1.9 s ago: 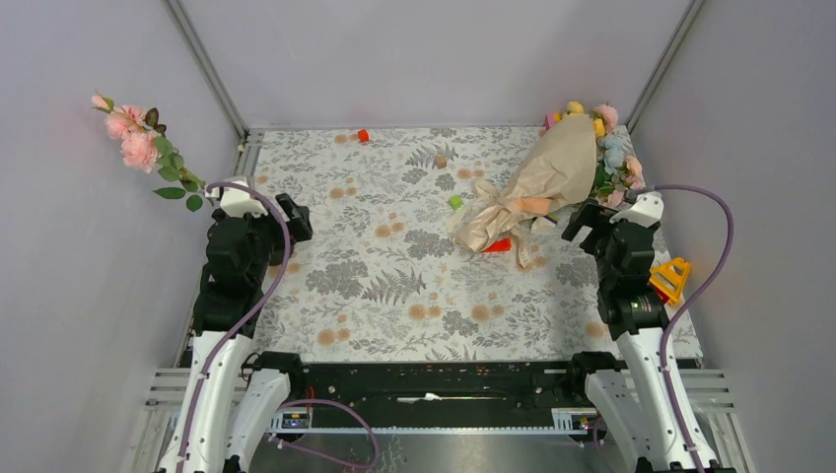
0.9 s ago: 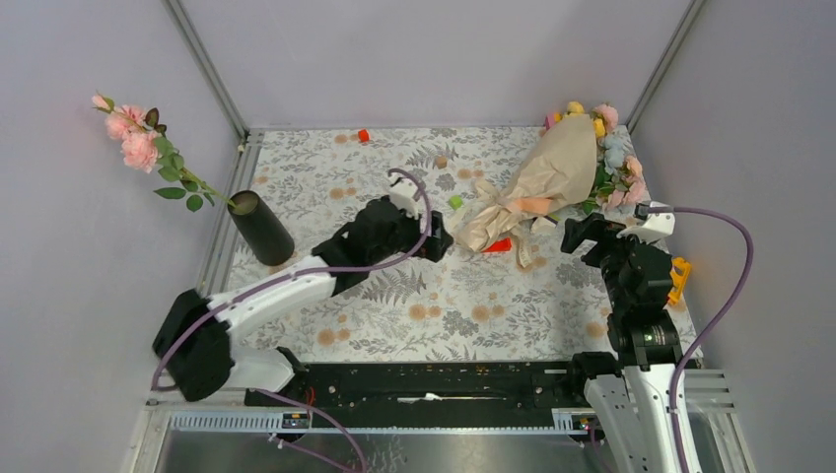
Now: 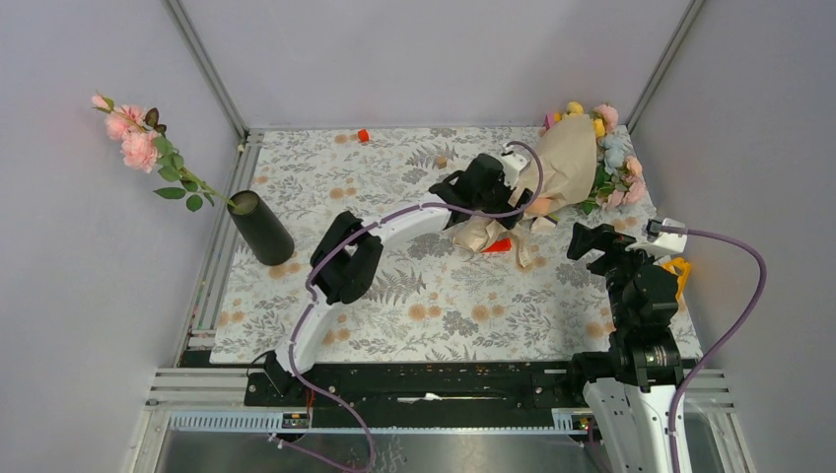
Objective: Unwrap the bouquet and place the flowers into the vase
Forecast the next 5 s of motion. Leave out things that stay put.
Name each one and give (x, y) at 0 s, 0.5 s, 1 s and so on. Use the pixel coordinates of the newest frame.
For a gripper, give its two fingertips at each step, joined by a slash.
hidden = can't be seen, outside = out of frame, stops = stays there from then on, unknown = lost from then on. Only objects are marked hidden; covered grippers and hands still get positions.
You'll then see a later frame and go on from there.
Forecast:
paper-wrapped flower bouquet: (556, 176) (556, 176) (556, 176) (556, 176) (554, 176) (546, 174) (525, 171) (506, 157) (500, 133) (498, 134) (499, 125)
cream ribbon: (511, 227) (511, 227) (511, 227) (511, 227) (513, 231) (514, 235) (499, 232) (479, 224) (469, 219) stops
robot's left gripper: (495, 195)/(522, 215) (495, 198)/(522, 219) (493, 200)/(521, 220) (491, 206)/(520, 221) (500, 213)/(511, 218) (507, 217)/(510, 219) (495, 217)/(499, 218) (466, 208)/(469, 209) (460, 199)/(462, 199) stops
robot's right gripper: (577, 223)/(616, 234) (577, 223)/(615, 234) (576, 223)/(615, 234) (576, 223)/(615, 234) (576, 223)/(614, 235) (576, 223)/(614, 235) (554, 225)/(589, 233) (521, 218)/(541, 220) (481, 212)/(493, 214) (469, 190)/(479, 190) (454, 184)/(464, 181)

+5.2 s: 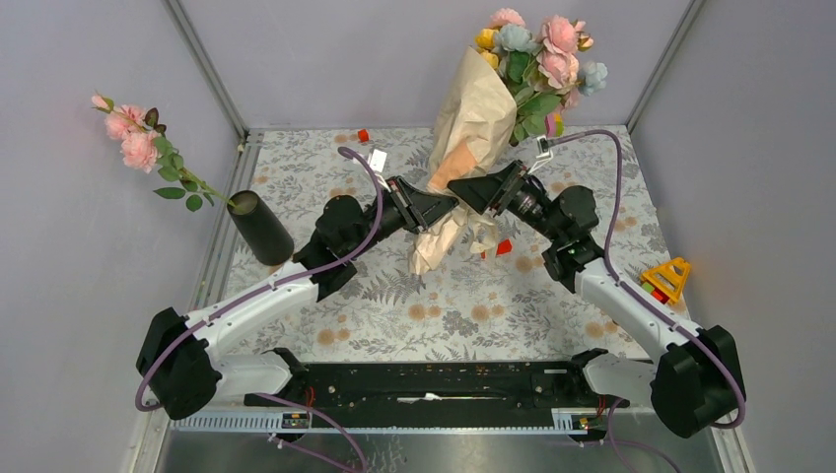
paper-wrapped flower bouquet: (499, 122) (496, 118) (496, 112) (503, 114) (512, 117) (519, 121) (484, 160) (448, 198) (412, 237) stops
cream ribbon: (469, 223) (464, 225) (460, 229) (465, 231) (472, 235) (478, 238) (468, 259) (457, 279) (447, 300) (439, 303) (435, 303)
robot's left gripper: (456, 199)/(458, 199) (447, 201)/(450, 202) (448, 199)/(450, 200) (448, 197)/(449, 198) (455, 199)/(457, 199) (424, 205)/(447, 218) (324, 194)/(360, 198) (305, 206)/(344, 208) (310, 209)/(348, 209) (324, 225)/(357, 219) (359, 251)/(385, 240)
robot's right gripper: (448, 182)/(457, 179) (441, 185)/(450, 186) (432, 190)/(439, 187) (429, 178)/(432, 177) (438, 178)/(440, 177) (456, 199)/(461, 198) (452, 236)/(461, 235) (428, 267)/(436, 265) (418, 275)/(425, 273) (396, 270)/(427, 260) (422, 304)/(452, 289)

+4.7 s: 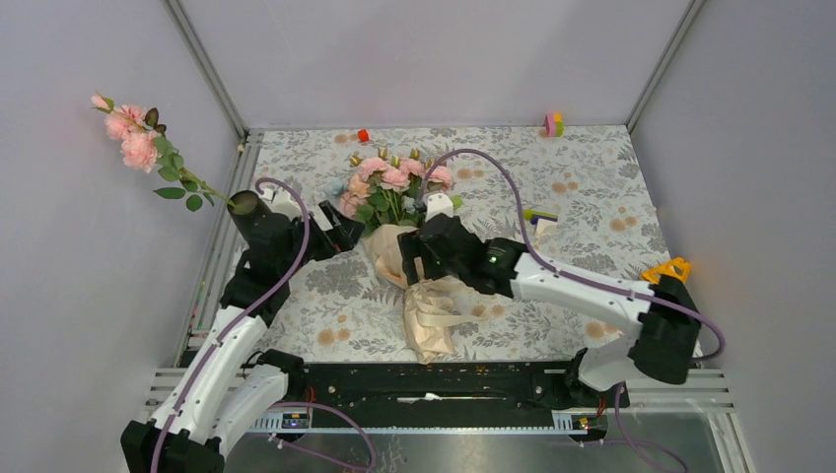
paper-wrapped flower bouquet: (406, 238) (408, 240) (409, 240) (412, 232) (415, 224) stops
cream ribbon: (438, 303) (432, 303) (430, 303) (431, 297) (433, 291) (433, 285) (432, 280) (430, 280) (428, 280) stops
robot's left gripper: (335, 234)/(364, 224) (372, 256)/(396, 244) (388, 259)/(401, 252) (403, 239)/(410, 236) (397, 233)/(418, 224) (374, 229)/(401, 220) (380, 257)/(401, 250) (385, 262)/(399, 256) stops
robot's right gripper: (404, 267)/(437, 255) (424, 317)/(451, 304) (423, 317)/(439, 310) (422, 295)/(429, 292) (415, 281)/(431, 275) (431, 287)/(458, 275) (438, 306)/(461, 296) (430, 305)/(444, 298) (430, 312)/(442, 307) (436, 318)/(442, 316) (438, 313)/(438, 313)

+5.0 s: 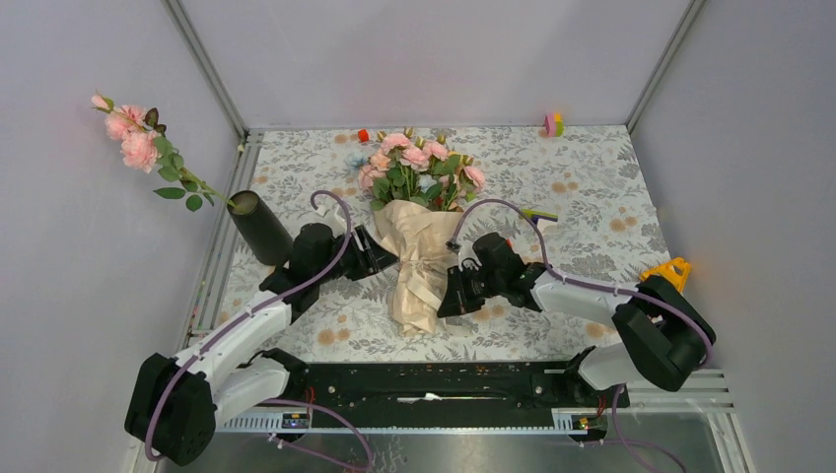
cream ribbon: (423, 281) (410, 280) (396, 280) (410, 274) (416, 272) stops
robot's left gripper: (385, 261)/(397, 258) (370, 251)/(382, 247) (345, 259)/(362, 250) (343, 261)/(365, 252) (374, 268)/(399, 267) (409, 266)/(438, 271) (406, 273)/(439, 280) (405, 271)/(439, 277) (380, 264)/(414, 267) (352, 286)/(386, 288) (361, 284)/(391, 288)
robot's right gripper: (438, 314)/(438, 314) (396, 281)/(396, 281) (353, 285)/(367, 279) (395, 265)/(418, 255) (470, 272)/(495, 270) (476, 279)/(500, 278) (475, 285)/(496, 284) (481, 290)/(489, 290) (489, 289)/(489, 289) stops

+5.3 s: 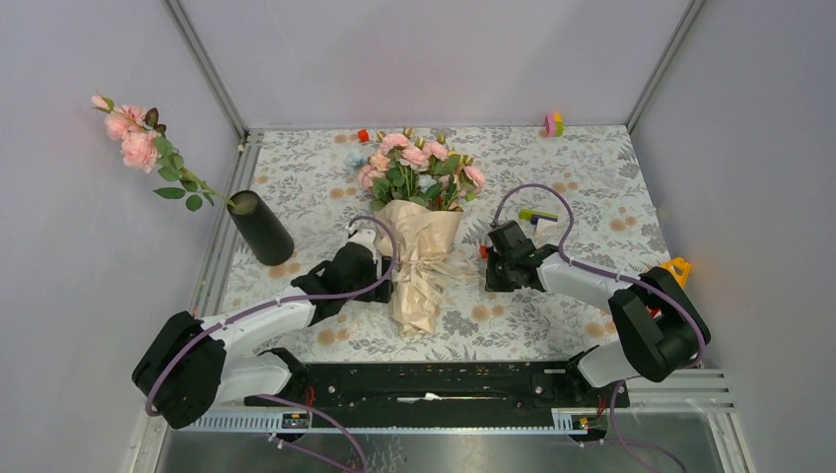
robot's left gripper: (365, 284)/(391, 287) (371, 285)/(392, 289) (373, 284)/(379, 285) (376, 278)/(376, 278) (366, 260)/(366, 260) (355, 260)/(355, 260) (346, 259)/(346, 259) (338, 260)/(338, 260) (330, 256)/(330, 256) (313, 244)/(314, 244) (294, 248)/(294, 248)
robot's right gripper: (488, 287)/(488, 287) (488, 287)/(488, 287) (487, 286)/(487, 286) (495, 280)/(495, 280) (504, 264)/(504, 264) (510, 263)/(510, 263) (517, 265)/(517, 265) (524, 267)/(524, 267) (536, 264)/(536, 264) (546, 262)/(546, 262) (560, 260)/(560, 260)

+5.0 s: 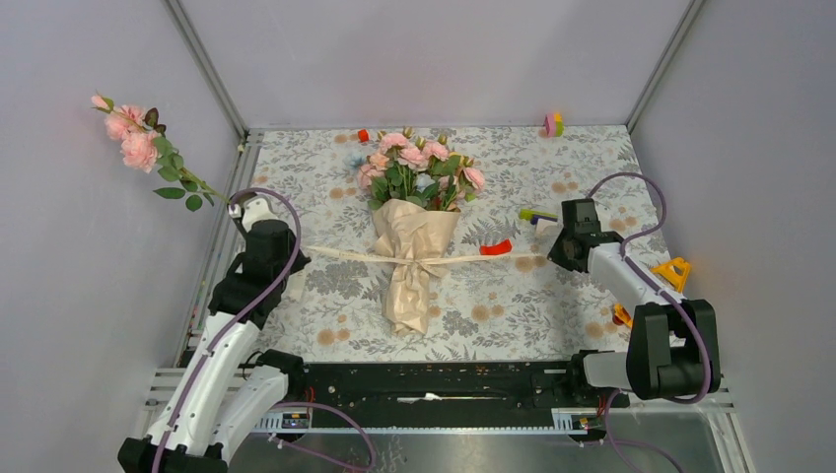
robot's left gripper: (296, 249)/(296, 248) (268, 245)/(268, 245) (242, 239)/(242, 239) (219, 237)/(219, 236) (202, 242)/(202, 242) (194, 244)/(194, 244) (172, 238)/(172, 238) (149, 255)/(197, 234) (171, 240)/(225, 222) (320, 225)/(355, 227) (383, 250)/(406, 245)
robot's right gripper: (559, 260)/(559, 260) (569, 260)/(569, 260) (578, 255)/(578, 255) (586, 248)/(586, 248) (594, 243)/(594, 243) (608, 241)/(608, 241) (622, 233)/(622, 233) (610, 219)/(635, 243) (582, 211)/(606, 231) (477, 240)/(493, 239) (429, 265)/(438, 261)

